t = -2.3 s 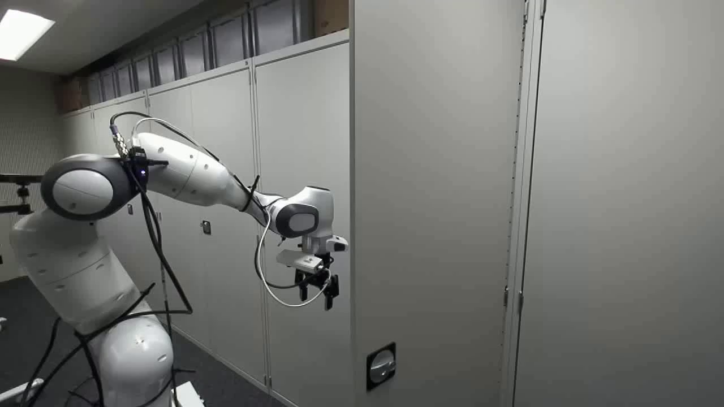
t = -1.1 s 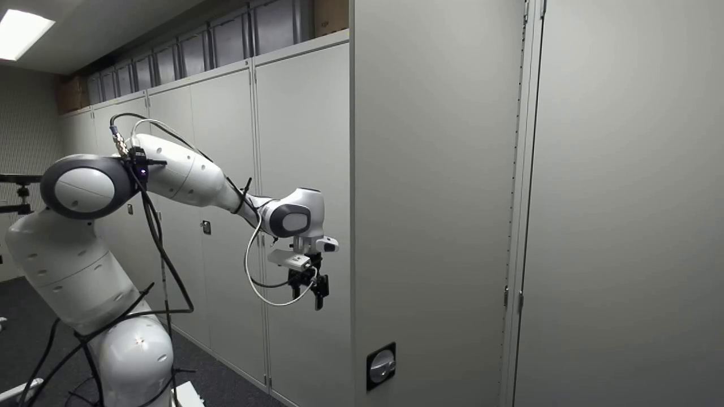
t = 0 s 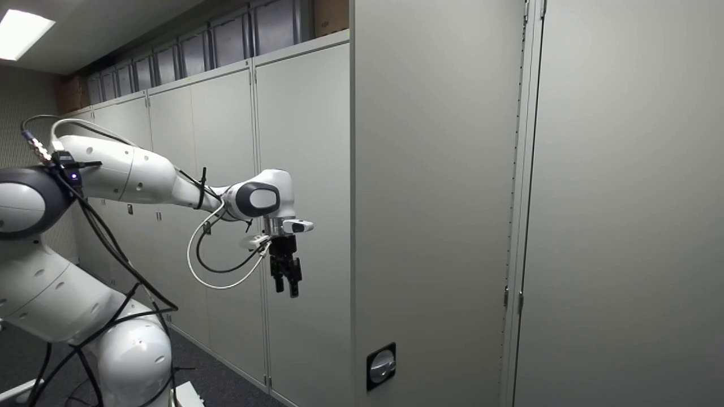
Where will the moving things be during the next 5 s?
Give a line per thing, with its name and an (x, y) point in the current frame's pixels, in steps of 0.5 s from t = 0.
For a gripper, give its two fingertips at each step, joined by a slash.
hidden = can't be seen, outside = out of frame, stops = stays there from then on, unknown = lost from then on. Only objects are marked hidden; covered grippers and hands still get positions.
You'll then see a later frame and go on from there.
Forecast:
gripper: (296, 297)/(282, 292) (292, 292)/(281, 287) (288, 293)/(281, 286) (294, 299)/(286, 292) (303, 314)/(292, 306) (316, 317)/(304, 310) (329, 315)/(318, 309) (338, 308)/(327, 303) (352, 302)/(337, 299) (361, 297)/(344, 296) (365, 290)/(345, 289)

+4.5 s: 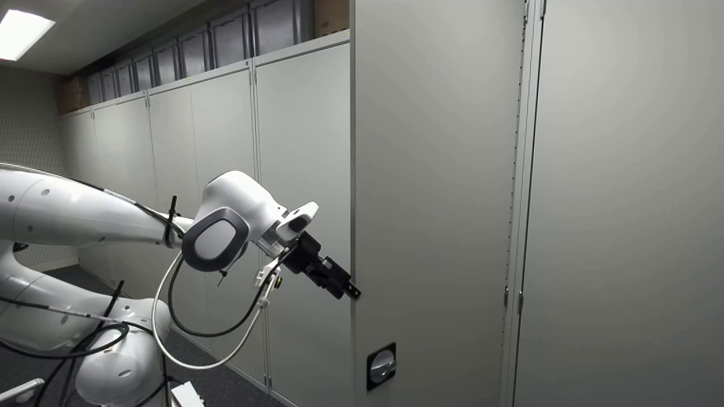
grey metal cabinet door: (433, 201) (433, 201) (433, 201) (432, 201) (430, 201) (427, 201) (424, 200) (421, 200) (419, 200) stops
gripper: (361, 297)/(343, 296) (365, 290)/(345, 290) (366, 290)/(345, 288) (367, 287)/(345, 286) (367, 285)/(343, 283) (364, 283)/(340, 282) (357, 275)/(333, 275) (348, 260)/(324, 263) (342, 251)/(318, 255) (338, 244)/(314, 250) (335, 241)/(310, 247)

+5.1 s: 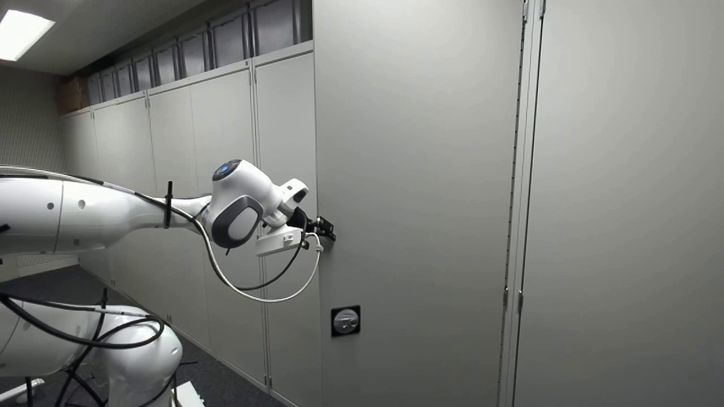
gripper: (335, 240)/(310, 247) (332, 237)/(307, 244) (329, 231)/(305, 239) (329, 226)/(305, 235) (330, 222)/(306, 231) (332, 218)/(309, 227) (333, 215)/(310, 223) stops

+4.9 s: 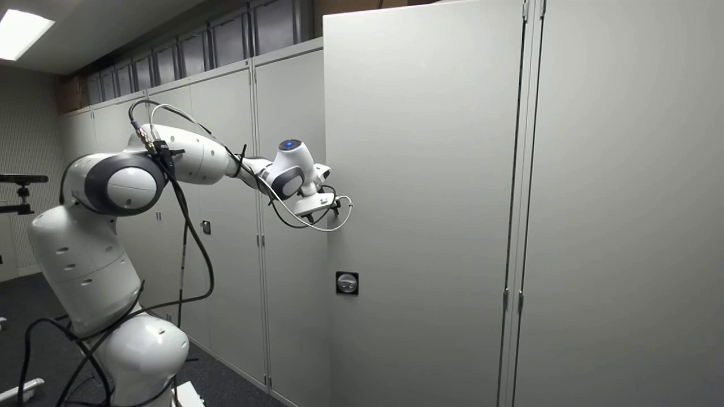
gripper: (337, 215)/(315, 222) (339, 215)/(317, 221) (341, 215)/(319, 221) (341, 220)/(319, 226) (334, 230)/(311, 236) (329, 236)/(304, 240) (337, 237)/(312, 239) (340, 236)/(315, 238) (340, 237)/(315, 239) (344, 238)/(319, 239) (349, 234)/(325, 236)

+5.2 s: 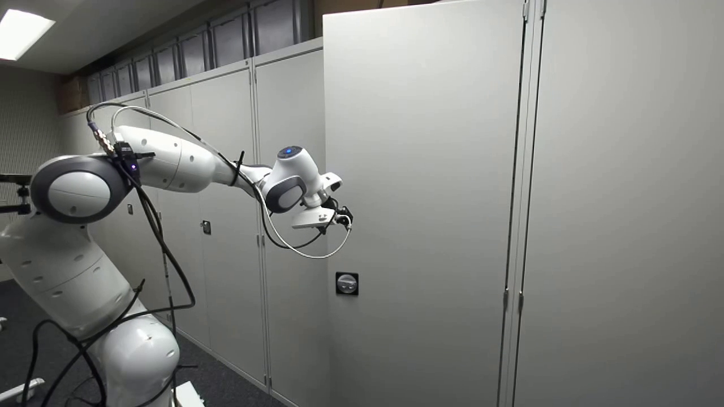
gripper: (350, 230)/(327, 233) (354, 217)/(332, 221) (354, 209)/(332, 213) (354, 206)/(332, 210) (354, 206)/(332, 210) (355, 205)/(334, 209) (358, 204)/(336, 208) (360, 203)/(340, 207) (362, 200)/(342, 204) stops

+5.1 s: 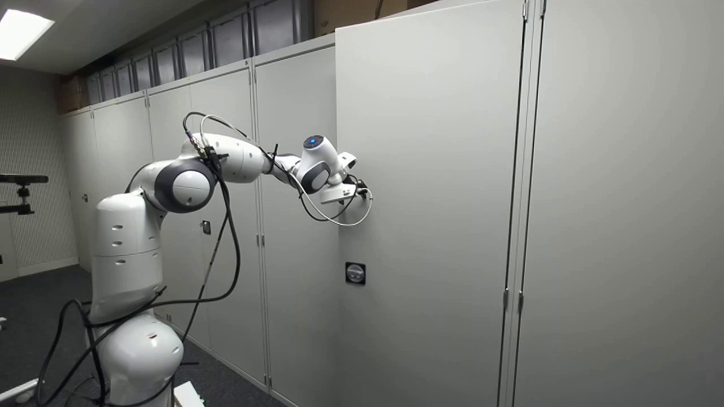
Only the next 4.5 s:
gripper: (365, 199)/(345, 203) (367, 200)/(347, 204) (369, 200)/(349, 205) (369, 200)/(350, 205) (369, 201)/(349, 206) (369, 203)/(350, 209) (369, 206)/(350, 211) (370, 206)/(350, 211) (371, 211)/(351, 215) (372, 212)/(353, 217)

